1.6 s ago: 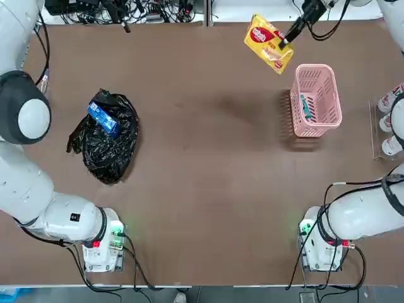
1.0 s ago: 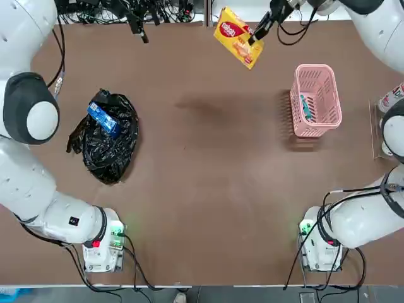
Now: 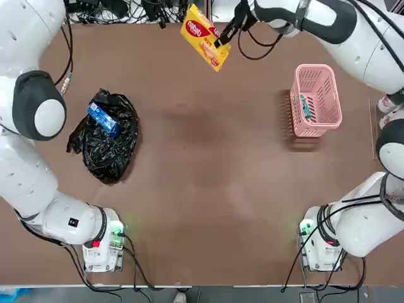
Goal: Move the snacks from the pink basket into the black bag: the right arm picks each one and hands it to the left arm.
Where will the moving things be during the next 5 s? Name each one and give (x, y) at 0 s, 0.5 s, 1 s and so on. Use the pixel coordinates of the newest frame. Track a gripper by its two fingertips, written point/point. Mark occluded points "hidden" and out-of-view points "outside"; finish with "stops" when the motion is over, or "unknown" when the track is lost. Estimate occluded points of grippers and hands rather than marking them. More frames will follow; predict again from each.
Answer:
yellow snack bag: (206, 38) (201, 41) (196, 45) (194, 50) (193, 51) (192, 51) (183, 52) (157, 60) (134, 78) (111, 95) (105, 112)
left gripper: (163, 28)/(179, 17) (168, 30)/(183, 18) (172, 31)/(187, 18) (181, 41)/(190, 24) (185, 45)/(190, 31) (184, 44)/(185, 40) (174, 44)/(175, 41) (149, 51)/(149, 47) (126, 69)/(127, 66) (103, 87)/(104, 84) (97, 106)/(99, 103)
right gripper: (215, 45)/(217, 47) (210, 49)/(212, 50) (205, 52)/(207, 54) (203, 55)/(204, 56) (202, 55)/(204, 57) (201, 54)/(203, 54) (201, 56)/(203, 48) (211, 55)/(215, 49) (239, 52)/(250, 46) (267, 49)/(285, 43) (289, 53)/(310, 48)

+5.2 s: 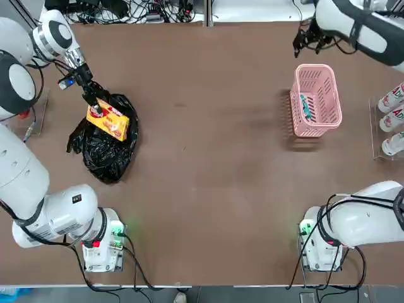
yellow snack bag: (108, 119) (115, 130) (119, 136) stops
left gripper: (100, 113)/(102, 110) (91, 104)/(97, 96) (84, 82)/(92, 70) (86, 45)/(95, 28) outside outside outside outside outside outside outside
right gripper: (296, 57)/(317, 53) (306, 73)/(324, 71) (312, 87)/(326, 85) (311, 91)/(324, 90) (309, 94)/(321, 95) (306, 98)/(318, 100) (304, 102)/(314, 105) (303, 105)/(312, 108) stops

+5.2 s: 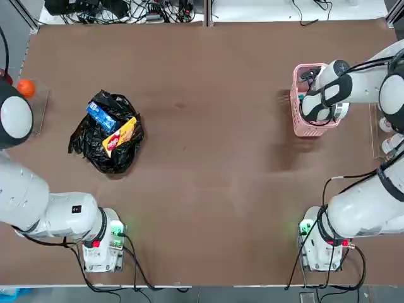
teal snack packet: (306, 107) (306, 107) (306, 107) hidden hidden (309, 105) (312, 97) (316, 81) (318, 68) (305, 63) (283, 61)
right gripper: (302, 107)/(310, 109) (303, 107)/(311, 109) (304, 106)/(308, 108) (303, 106)/(306, 107) (303, 106)/(306, 107) (304, 103)/(307, 104) (305, 97)/(308, 97) (309, 83)/(312, 81) (310, 71)/(314, 68) (298, 64)/(303, 62) (279, 59)/(285, 59)

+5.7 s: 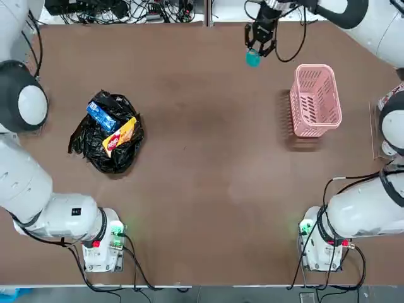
teal snack packet: (253, 58) (233, 57) (214, 53) (198, 49) (188, 46) (187, 47) (187, 46) (187, 47) (186, 49) (184, 51) (174, 54)
left gripper: outside (123, 22)/(138, 10) (139, 29)/(153, 16) (160, 40)/(176, 24) (166, 47)/(186, 29) (169, 50)/(186, 34) (170, 51)/(185, 37) (172, 50)/(185, 36) (176, 49)/(184, 41) (176, 46)/(180, 43) (165, 46)/(167, 45)
right gripper: (251, 51)/(260, 55) (235, 52)/(239, 61) (217, 52)/(219, 62) (201, 50)/(201, 60) (191, 49)/(190, 59) (190, 50)/(189, 59) (190, 50)/(189, 59) (190, 50)/(188, 59) (188, 51)/(187, 61) (187, 48)/(187, 62) (185, 40)/(191, 64)

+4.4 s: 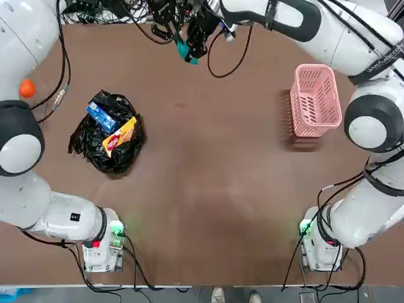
teal snack packet: (186, 51) (176, 53) (134, 54) (116, 78) (105, 108) (101, 120) (98, 128) (96, 133) stops
left gripper: (179, 46)/(182, 43) (167, 46)/(170, 45) (124, 46)/(126, 45) (108, 70)/(110, 69) (100, 99)/(103, 98) (93, 89)/(101, 85) (86, 68)/(101, 61) (81, 56)/(102, 47) outside outside outside
right gripper: (187, 50)/(187, 62) (185, 42)/(190, 64) (194, 35)/(203, 58) (211, 33)/(225, 51) (229, 32)/(248, 43) (253, 27)/(273, 33) (277, 21)/(298, 21) (298, 18)/(320, 15) (314, 19)/(337, 15) (330, 17)/(355, 11) (347, 9)/(374, 3)

